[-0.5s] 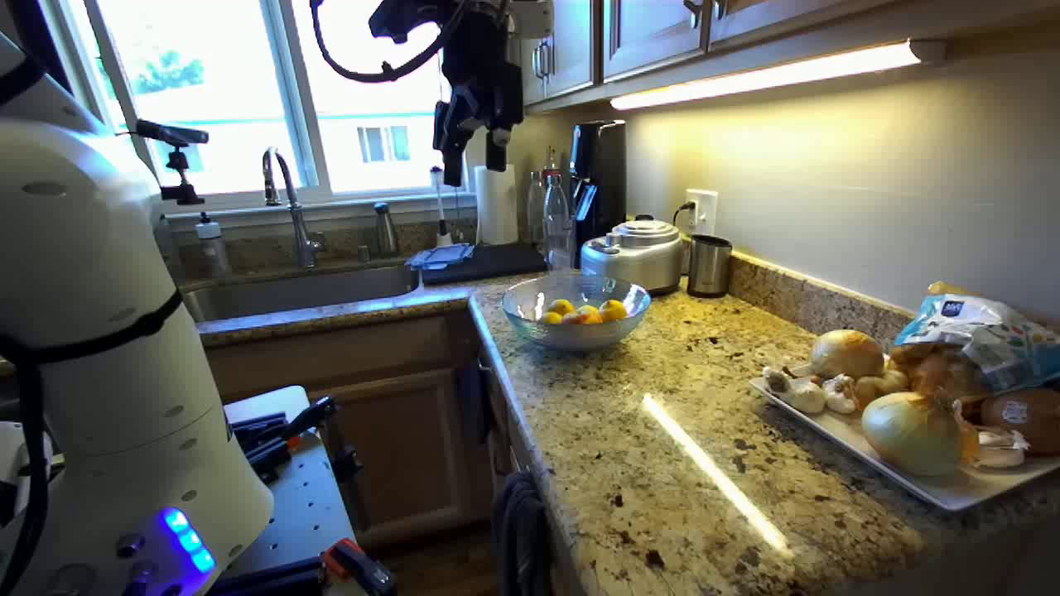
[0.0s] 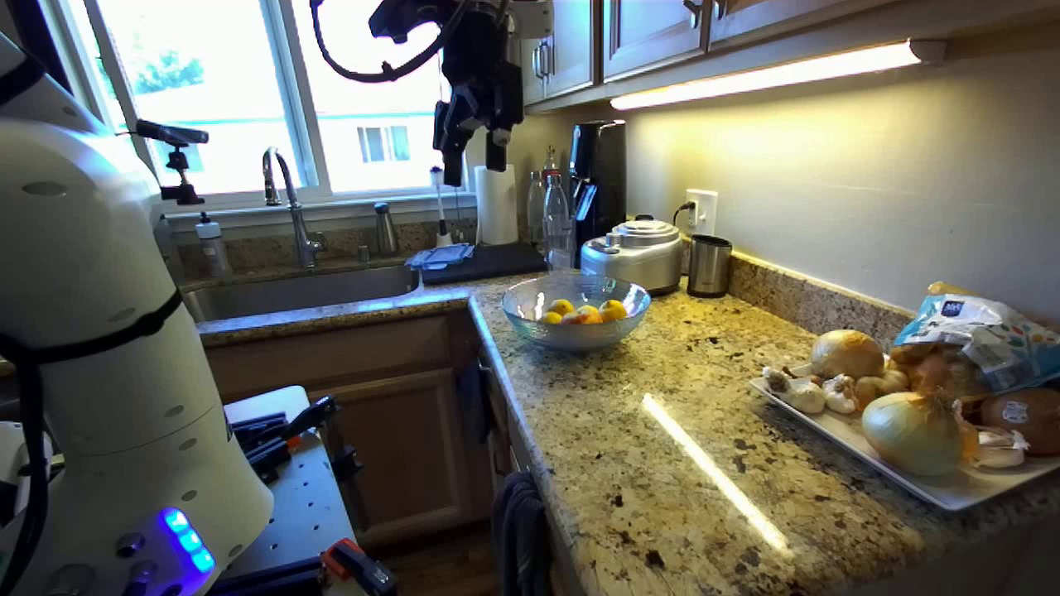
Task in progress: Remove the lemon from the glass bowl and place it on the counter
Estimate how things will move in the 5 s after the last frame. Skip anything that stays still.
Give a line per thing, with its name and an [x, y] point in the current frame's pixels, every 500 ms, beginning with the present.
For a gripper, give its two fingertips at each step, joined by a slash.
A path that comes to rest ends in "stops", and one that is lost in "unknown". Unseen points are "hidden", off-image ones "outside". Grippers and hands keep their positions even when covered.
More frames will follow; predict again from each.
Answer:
gripper: [498, 169]/[458, 184] [513, 176]/[472, 188] [551, 214]/[515, 219] [564, 232]/[530, 235] [573, 236]/[539, 237] [593, 260]/[561, 256] [596, 270]/[566, 265] [593, 279]/[566, 271] [590, 301]/[569, 289] [602, 304]/[585, 294] [613, 316]/[600, 305]

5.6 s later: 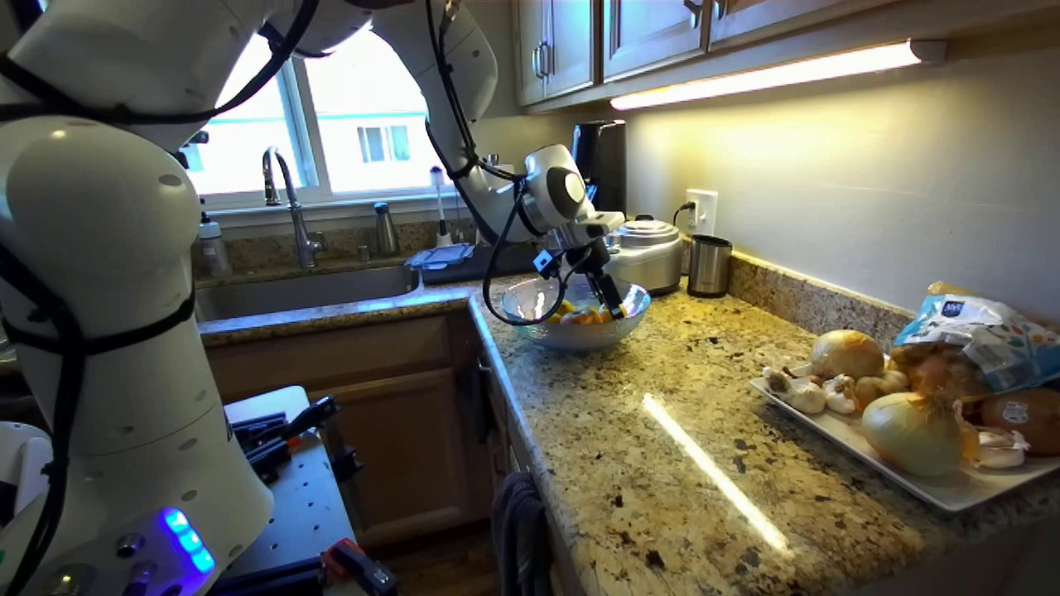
yellow lemon: [613, 313] [614, 312] [614, 307] [611, 280] [622, 264] [639, 294] [632, 324] [630, 341] [639, 357] [656, 383] [670, 389]
gripper: [620, 321]/[609, 310] [621, 324]/[613, 316] [620, 318]/[612, 310] [618, 277]/[608, 272] [633, 263]/[623, 259] [655, 293]/[647, 290] [635, 347]/[629, 339] [637, 345]/[630, 337] [648, 366]/[643, 356] [664, 398]/[661, 383] [674, 400]/[672, 379]

